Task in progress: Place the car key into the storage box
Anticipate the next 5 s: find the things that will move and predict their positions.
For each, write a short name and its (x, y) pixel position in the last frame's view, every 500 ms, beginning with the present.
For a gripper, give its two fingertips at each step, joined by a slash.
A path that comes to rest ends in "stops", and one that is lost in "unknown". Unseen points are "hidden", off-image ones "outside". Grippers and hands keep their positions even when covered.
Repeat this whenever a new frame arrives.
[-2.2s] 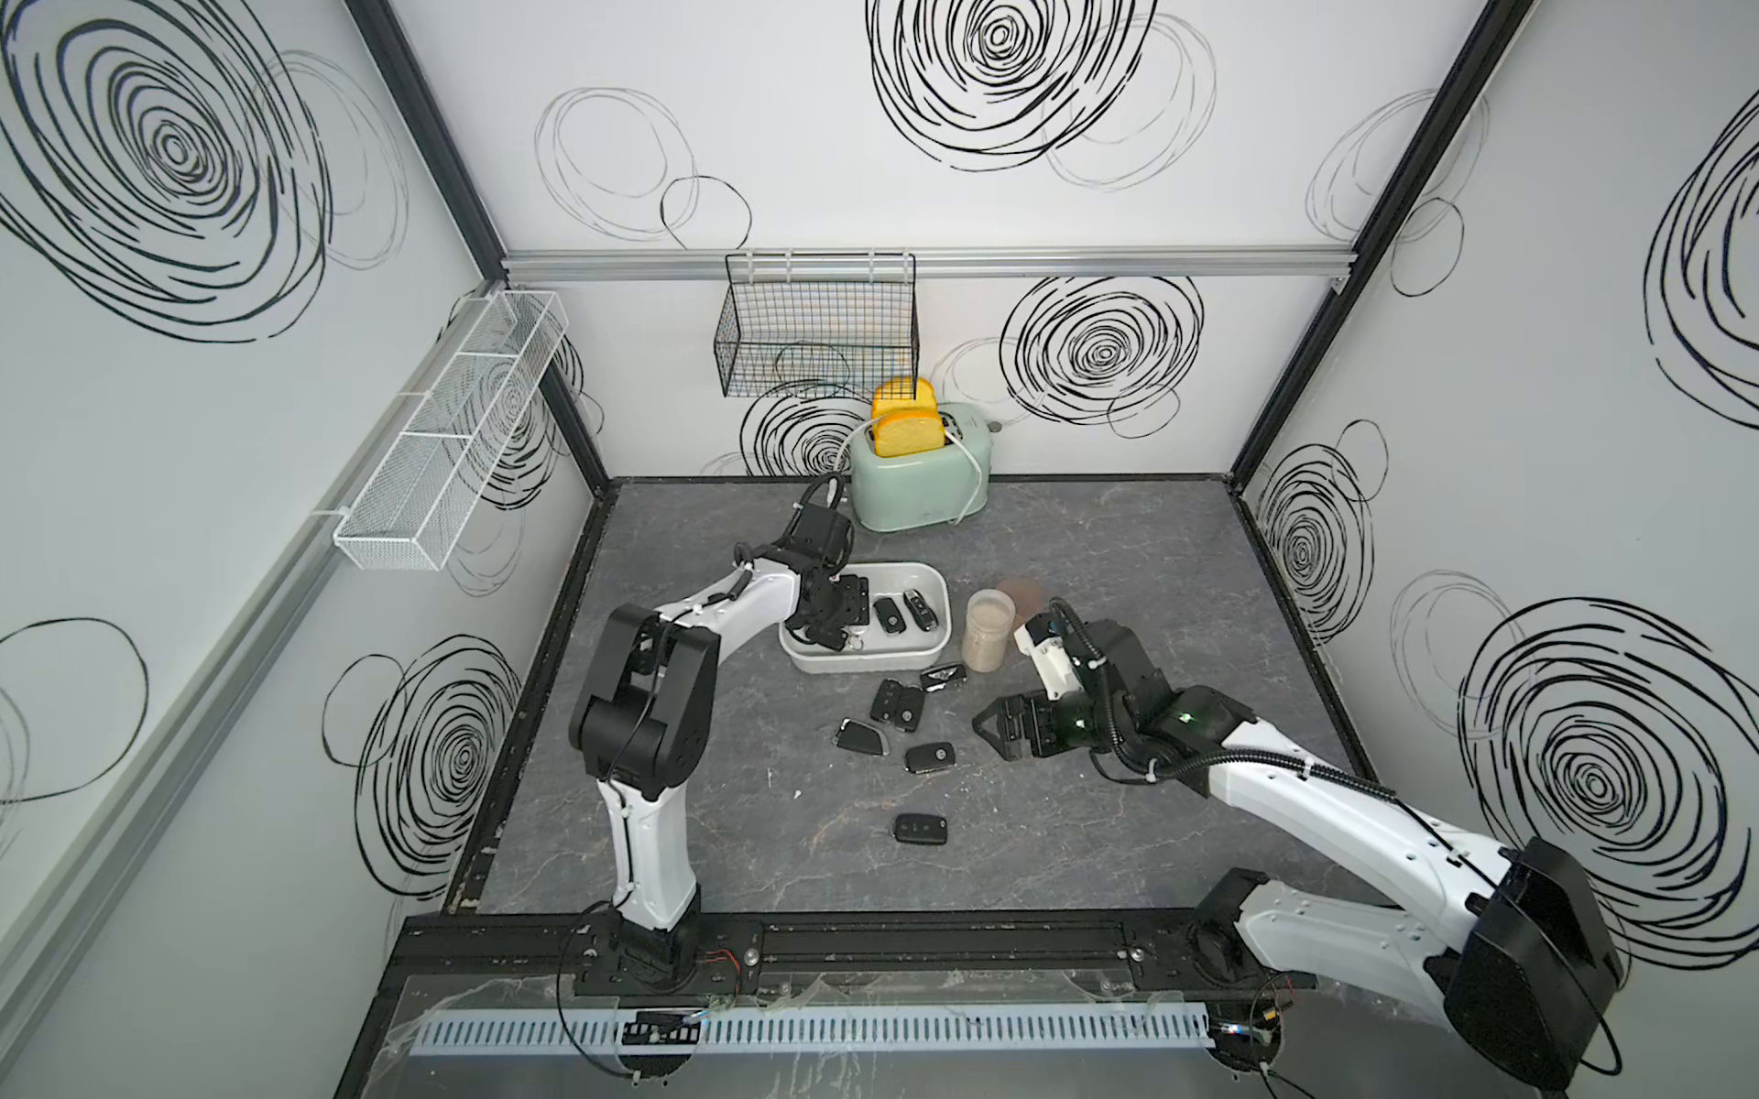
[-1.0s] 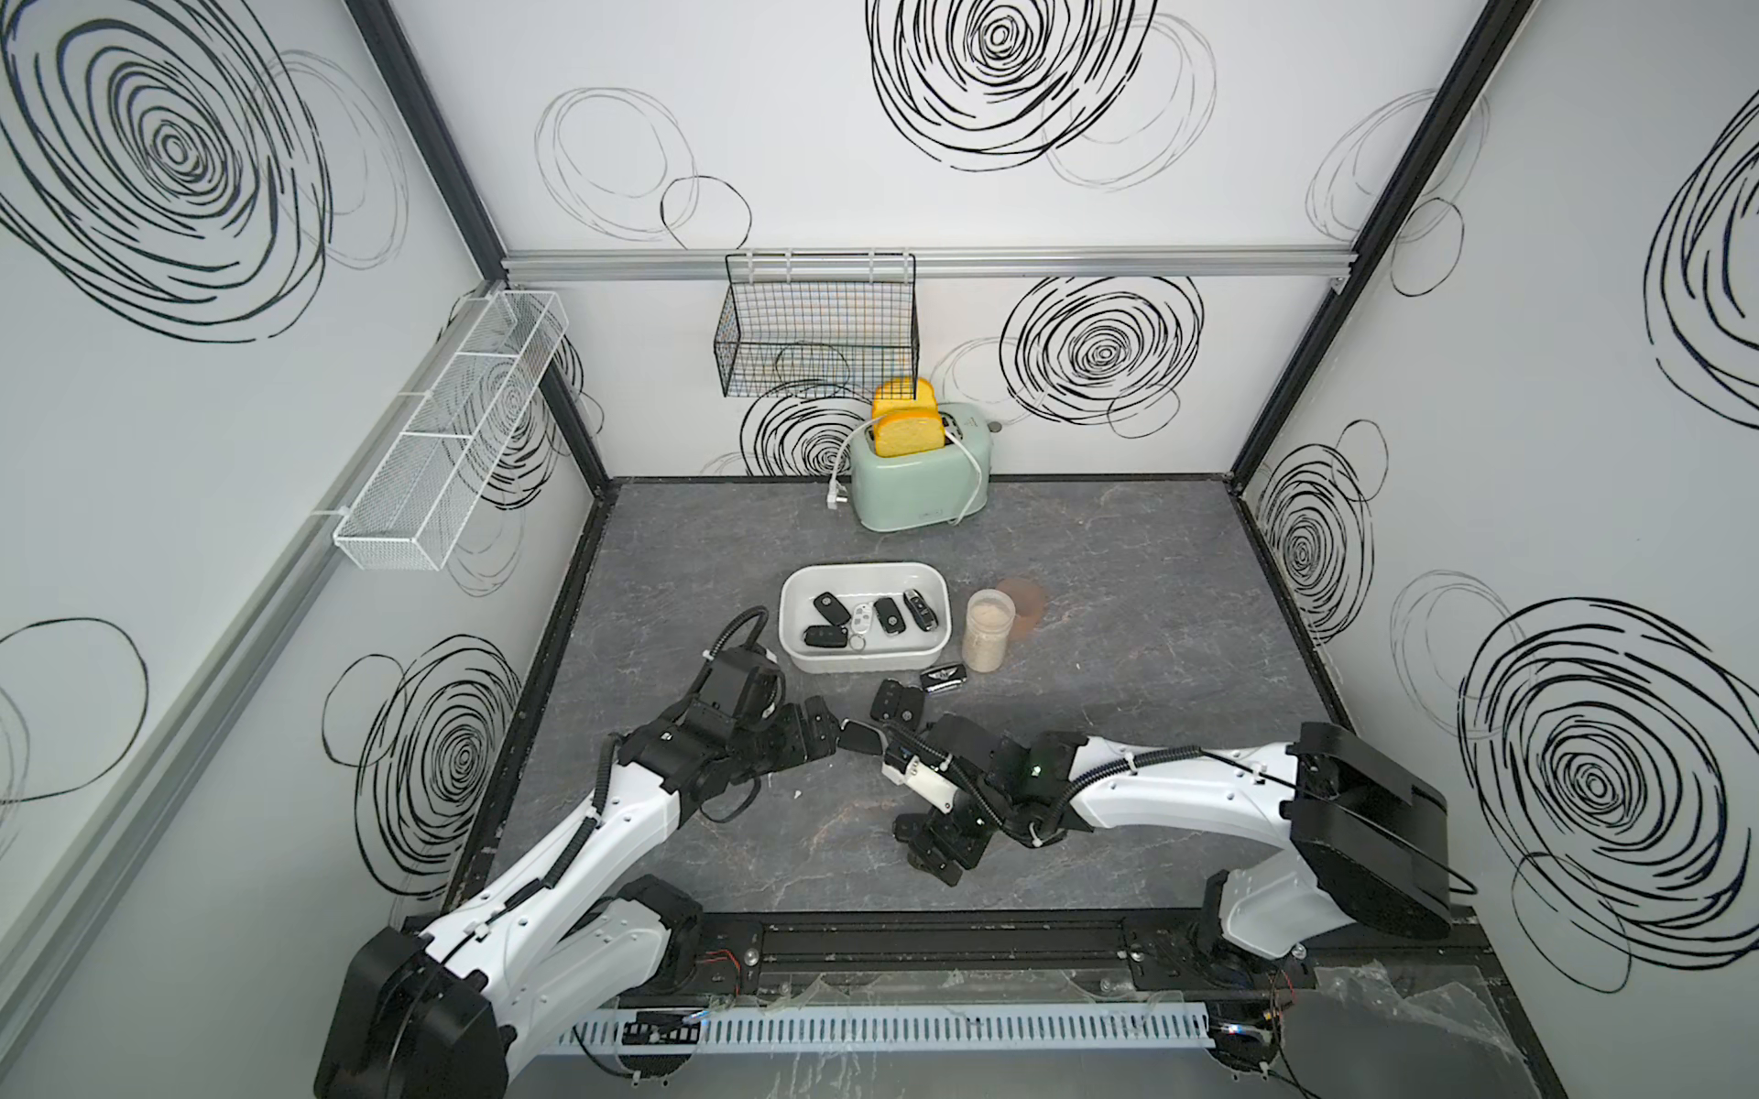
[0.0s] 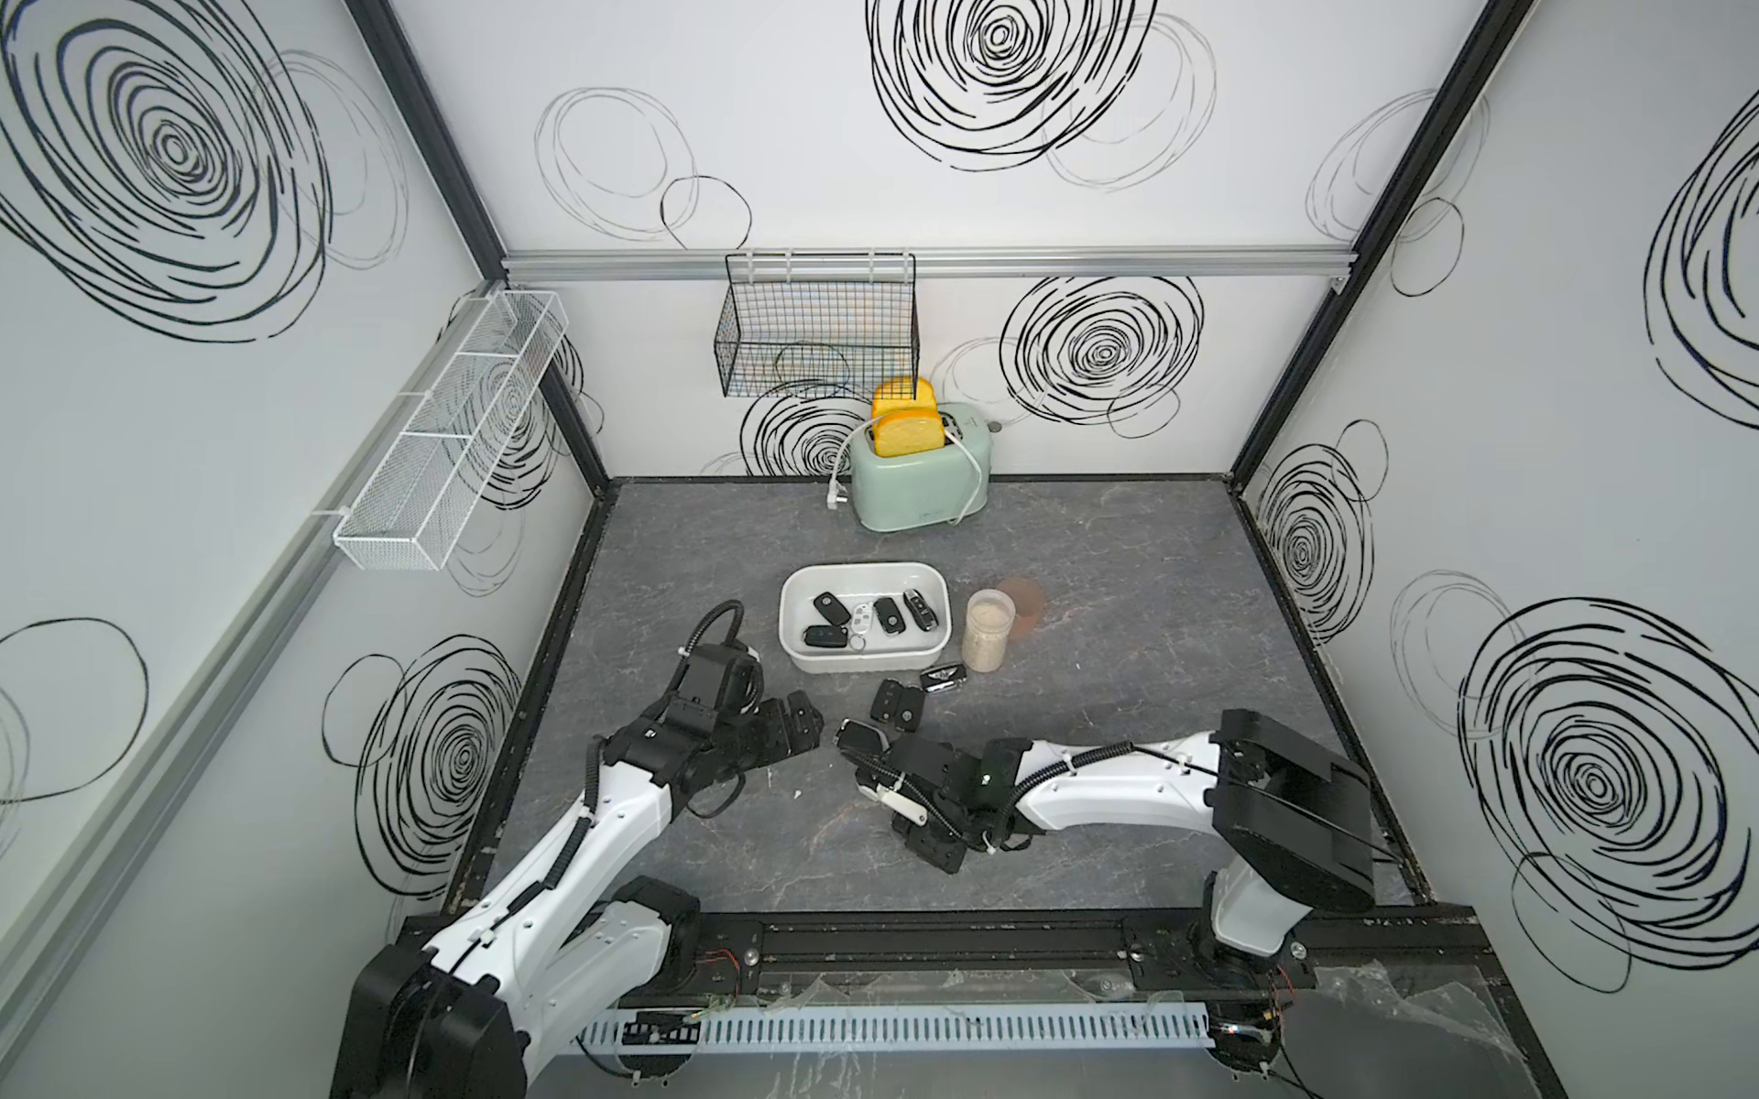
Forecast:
left gripper: (819, 742)/(816, 712) (813, 728)/(808, 696) (809, 712)/(803, 679) (809, 708)/(804, 676) (811, 706)/(805, 676) (821, 715)/(819, 687) (839, 730)/(842, 707) (856, 744)/(865, 726) (838, 780)/(852, 762) (818, 801)/(837, 789) (823, 782)/(848, 783)
right gripper: (943, 868)/(910, 843) (939, 811)/(908, 787) (915, 704)/(890, 677) (900, 655)/(880, 631) (890, 629)/(874, 610) (906, 642)/(889, 620) (933, 664)/(914, 638) (960, 686)/(938, 655) (985, 714)/(962, 679) (1008, 737)/(982, 696) (1021, 747)/(994, 702)

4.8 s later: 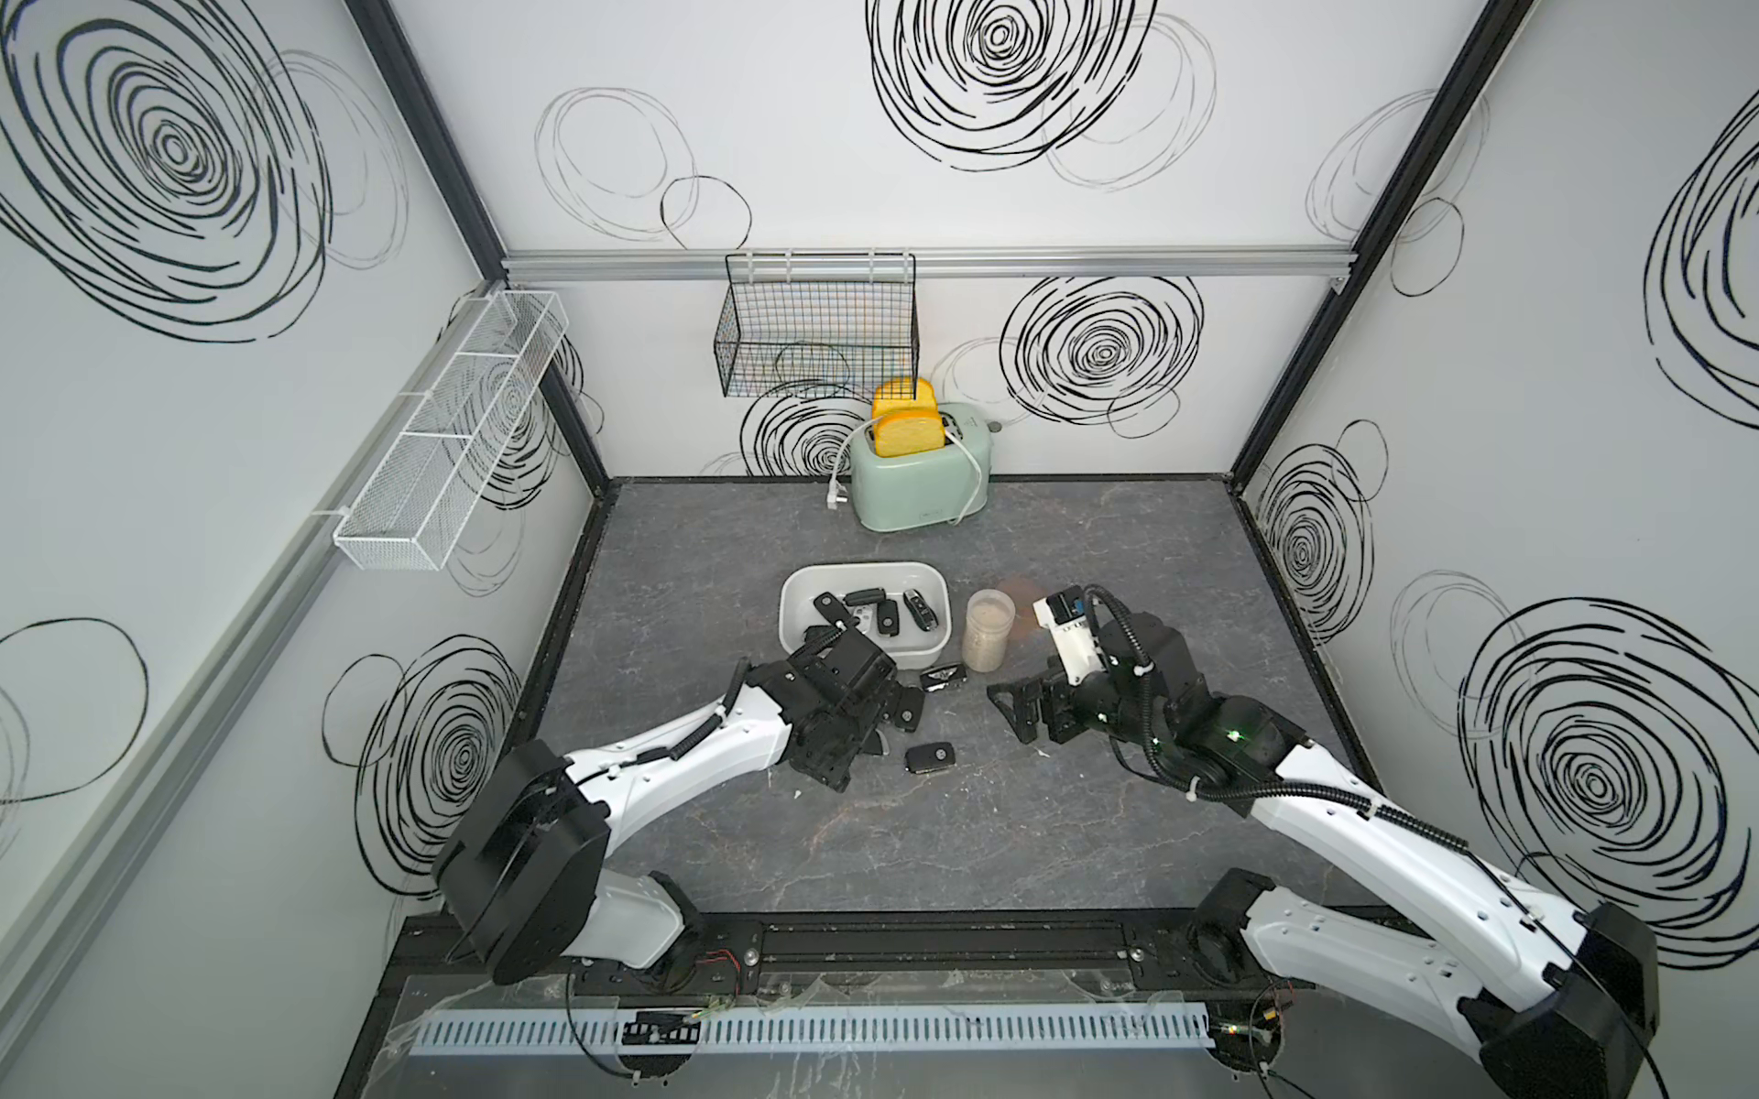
left gripper: (825, 786)/(847, 786) (822, 775)/(850, 779) (825, 765)/(854, 771) (823, 759)/(850, 767) (815, 761)/(843, 767) (814, 743)/(841, 753) stops

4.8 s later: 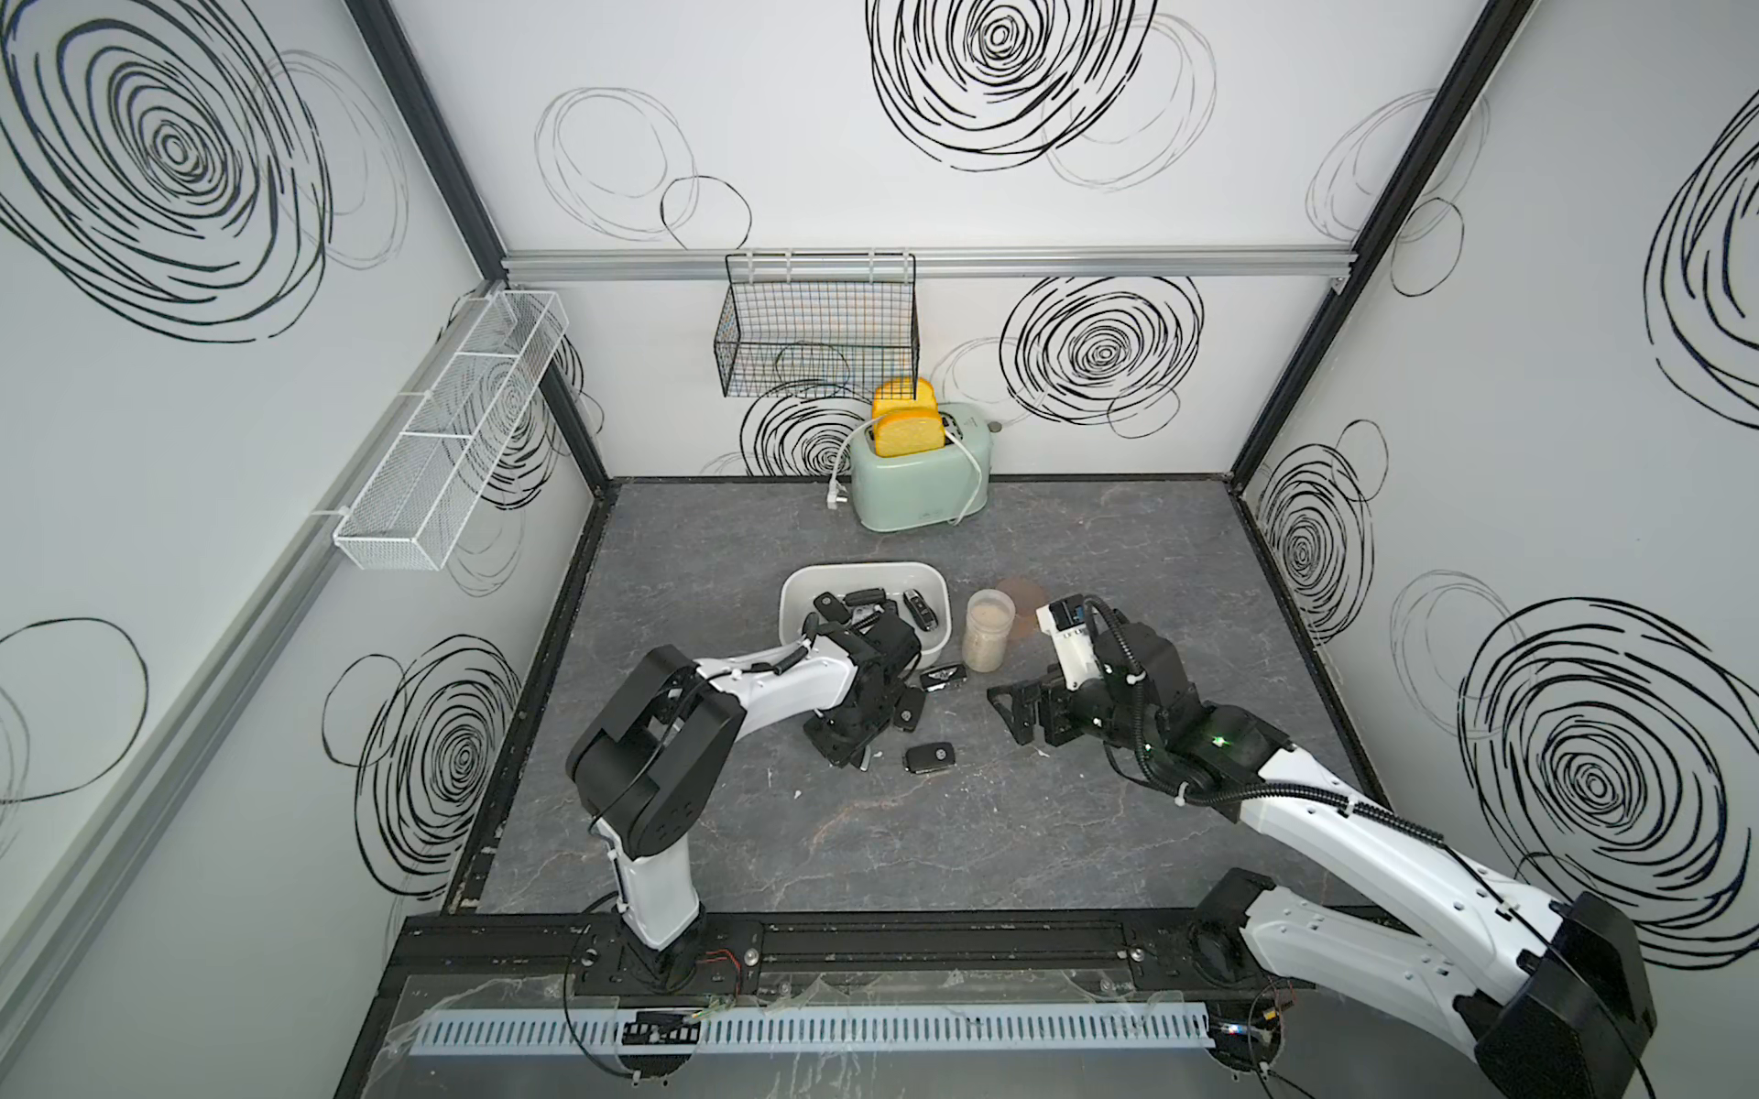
left gripper: (819, 747)/(844, 764) (817, 717)/(841, 730) (814, 687)/(839, 696) (813, 662)/(837, 669) (811, 639)/(836, 642) (807, 637)/(832, 640) (809, 631)/(843, 632) (824, 606)/(872, 597) (839, 626)/(859, 598) (838, 666)/(836, 629) (828, 696)/(828, 662)
right gripper: (1017, 742)/(989, 698) (1013, 739)/(986, 695) (1009, 737)/(982, 693) (1005, 731)/(979, 689) (1000, 725)/(977, 686) (999, 723)/(977, 684) (1004, 728)/(982, 689) (1006, 736)/(982, 697) (991, 741)/(966, 707) (968, 757)/(941, 726) (945, 781)/(916, 751)

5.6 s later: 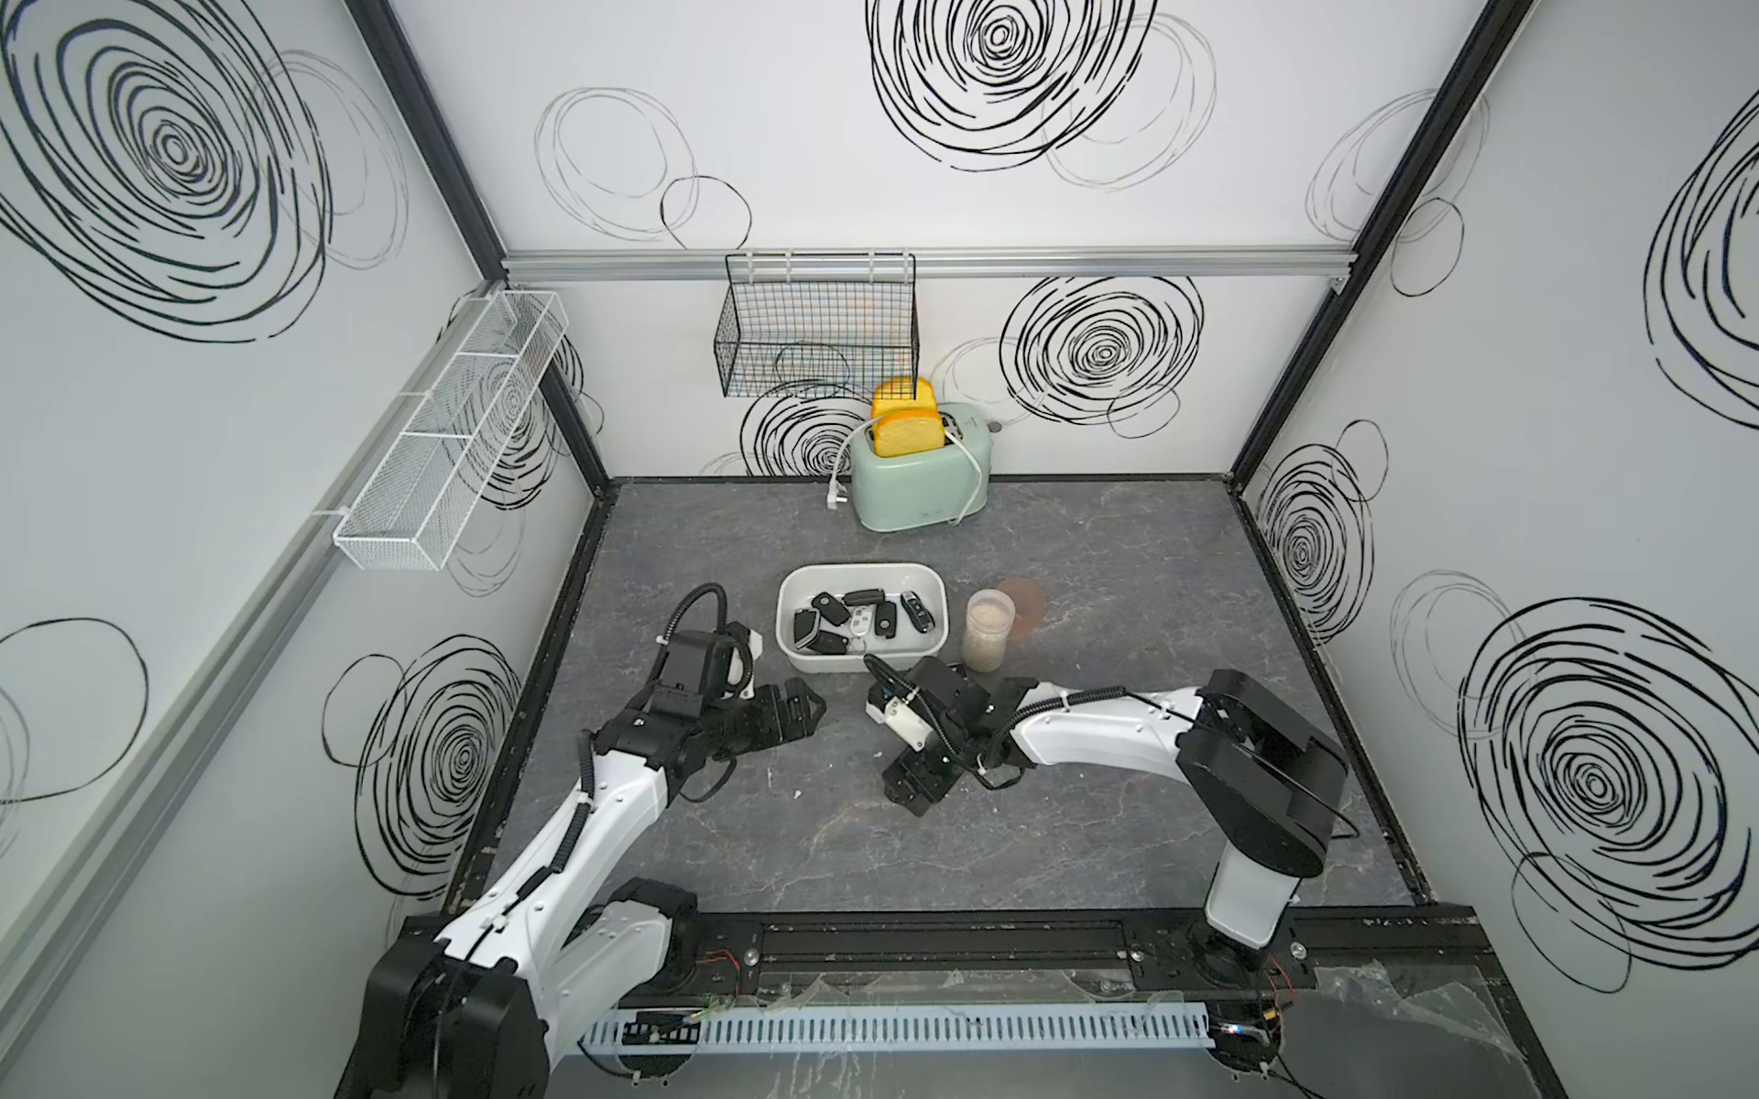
left gripper: (816, 731)/(819, 701) (814, 731)/(817, 701) (814, 729)/(820, 699) (807, 721)/(813, 691) (794, 713)/(800, 683) (789, 712)/(795, 681) (787, 714)/(792, 684) (792, 702)/(800, 676) (800, 694)/(806, 668) stops
right gripper: (918, 811)/(885, 780) (930, 809)/(899, 778) (932, 804)/(904, 778) (921, 701)/(898, 679) (896, 641)/(881, 621) (893, 634)/(877, 617) (904, 637)/(875, 616) (919, 675)/(893, 648) (935, 696)/(912, 669) stops

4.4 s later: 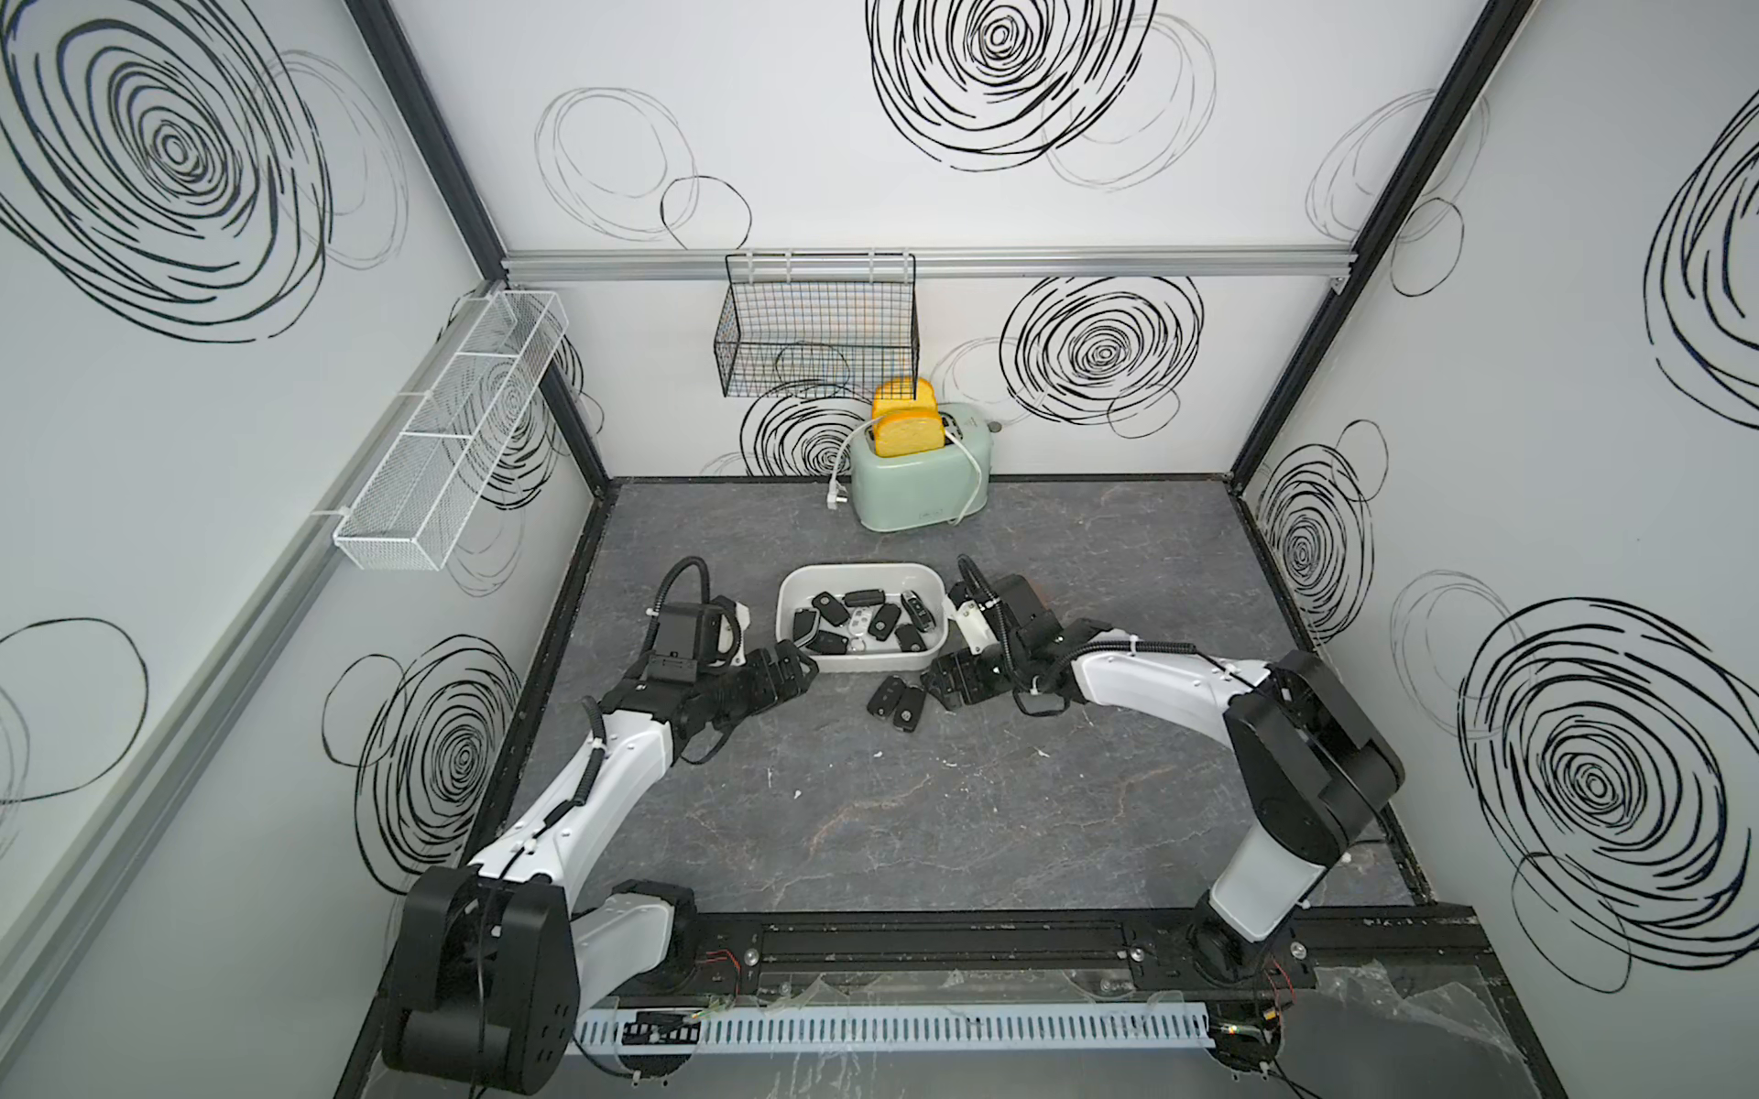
right gripper: (948, 706)/(926, 679) (948, 698)/(923, 673) (941, 698)/(917, 673) (948, 721)/(922, 695) (954, 723)/(928, 697) (957, 715)/(936, 694) (963, 712)/(943, 691) (964, 696)/(943, 672) (924, 654)/(908, 634) (888, 641)/(871, 624) (897, 640)/(873, 620)

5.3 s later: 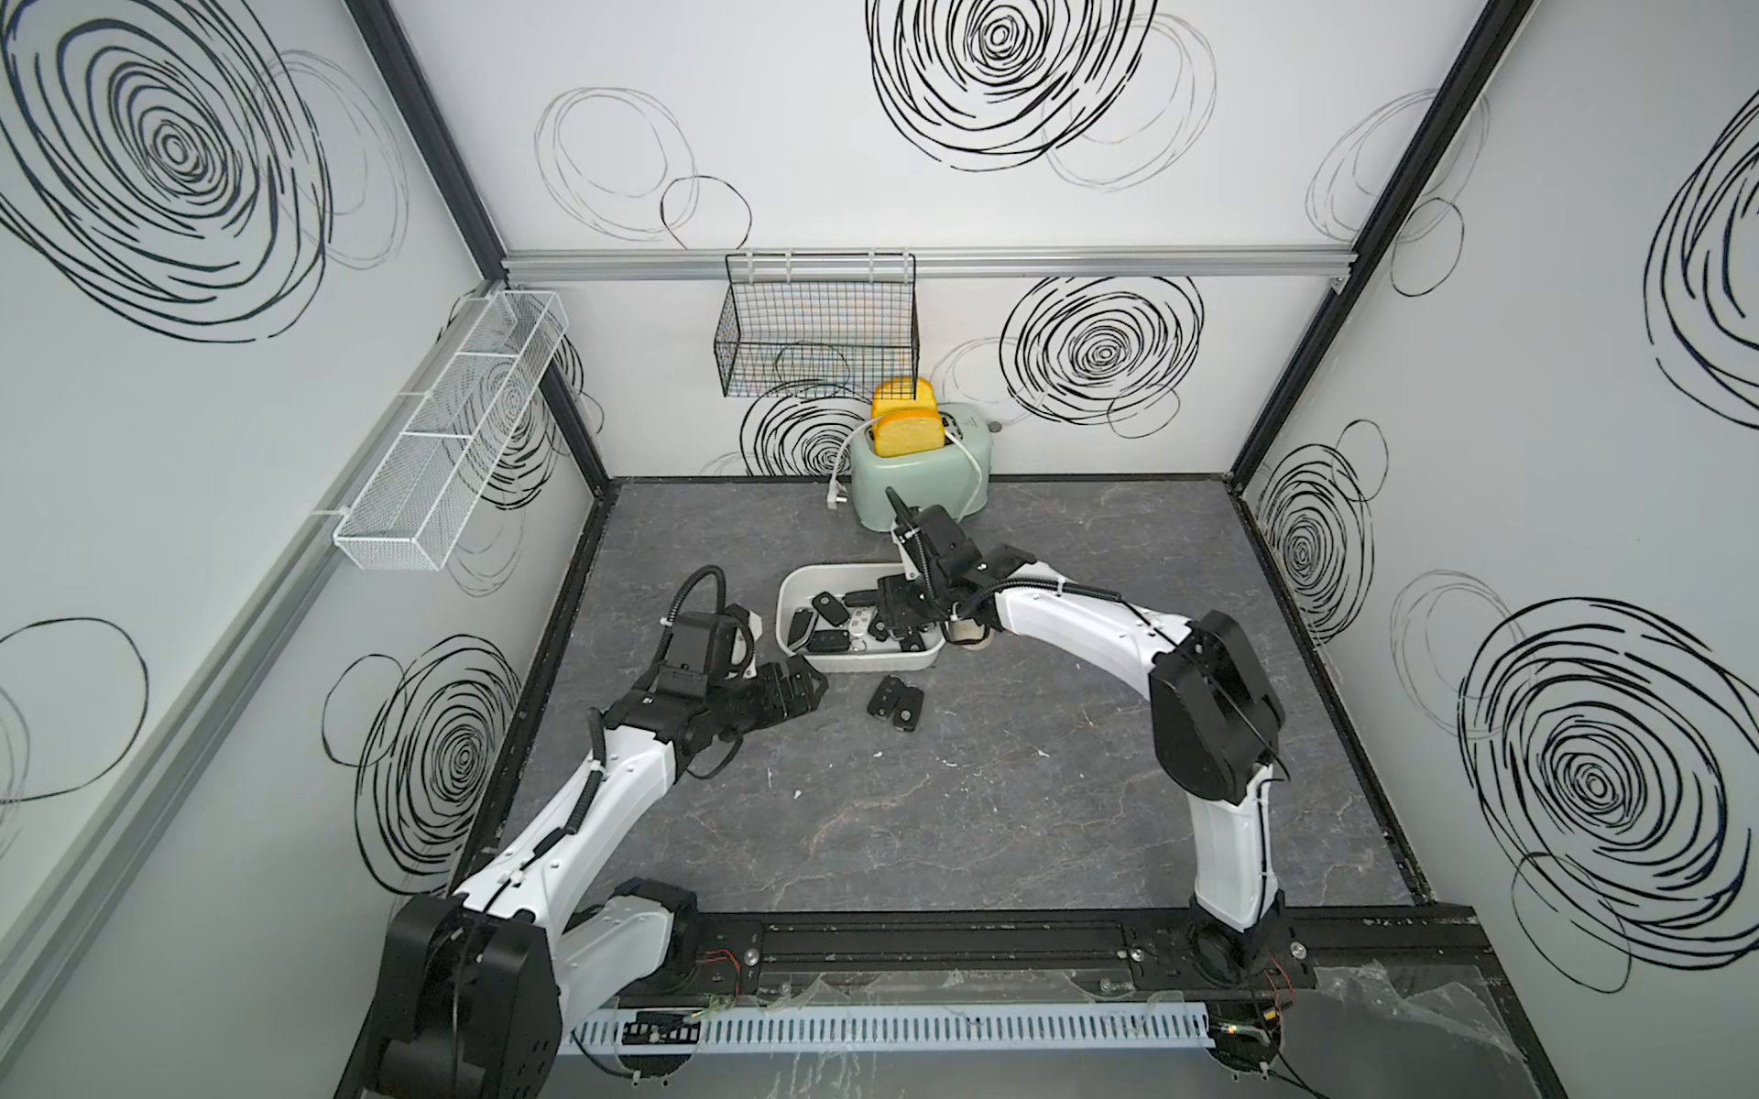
rectangular black car key: (907, 709) (907, 709) (907, 709) (907, 709) (907, 709) (907, 709) (913, 709) (912, 709) (910, 705) (912, 692) (897, 650)
left gripper: (816, 709)/(822, 679) (847, 734)/(855, 703) (852, 745)/(860, 714) (840, 750)/(849, 717) (833, 747)/(838, 714) (833, 747)/(838, 714) (830, 745)/(836, 714) (824, 739)/(827, 709) stops
right gripper: (907, 635)/(877, 610) (929, 703)/(913, 676) (923, 739)/(904, 706) (904, 734)/(888, 701) (901, 734)/(888, 701) (907, 731)/(890, 701) (915, 734)/(901, 698) (915, 731)/(901, 698) (913, 727)/(899, 697) (915, 712)/(899, 682) (902, 667)/(881, 639)

